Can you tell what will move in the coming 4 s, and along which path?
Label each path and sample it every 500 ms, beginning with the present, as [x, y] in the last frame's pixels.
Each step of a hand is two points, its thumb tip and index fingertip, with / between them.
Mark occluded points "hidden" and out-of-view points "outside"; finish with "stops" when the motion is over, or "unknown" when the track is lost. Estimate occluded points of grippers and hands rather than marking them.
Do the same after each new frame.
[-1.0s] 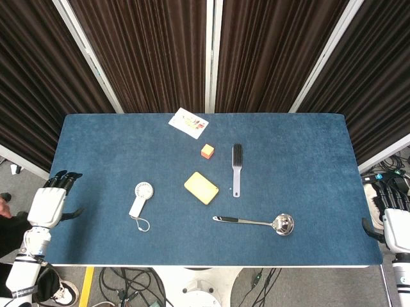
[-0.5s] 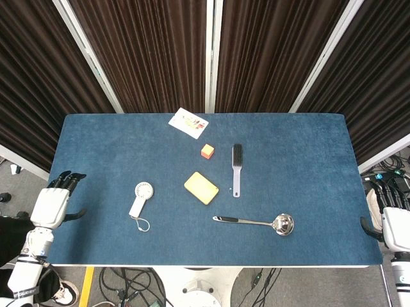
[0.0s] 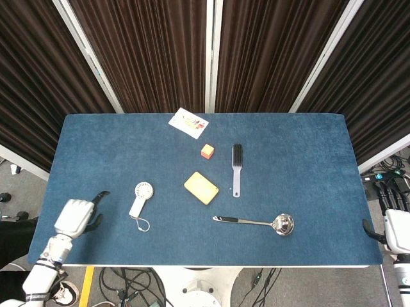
left robot hand: [102, 215]/[110, 193] [122, 222]/[132, 202] [126, 219]/[135, 199] [128, 217]/[138, 199] [129, 217]/[139, 200] [130, 217]/[140, 200] [131, 217]/[142, 201] [128, 217]/[138, 197] [103, 214]/[107, 186]
right robot hand: [364, 220]/[373, 185] [366, 219]/[375, 184] [369, 219]/[378, 185] [372, 220]/[383, 185] [375, 220]/[386, 185] [374, 219]/[385, 184] [374, 221]/[385, 185] [371, 221]/[381, 186] [369, 221]/[378, 186]
human hand: outside outside outside [11, 173]/[9, 177] [8, 202]/[8, 208] outside [7, 177]/[6, 181] [11, 179]/[8, 184] [6, 201]/[5, 206]

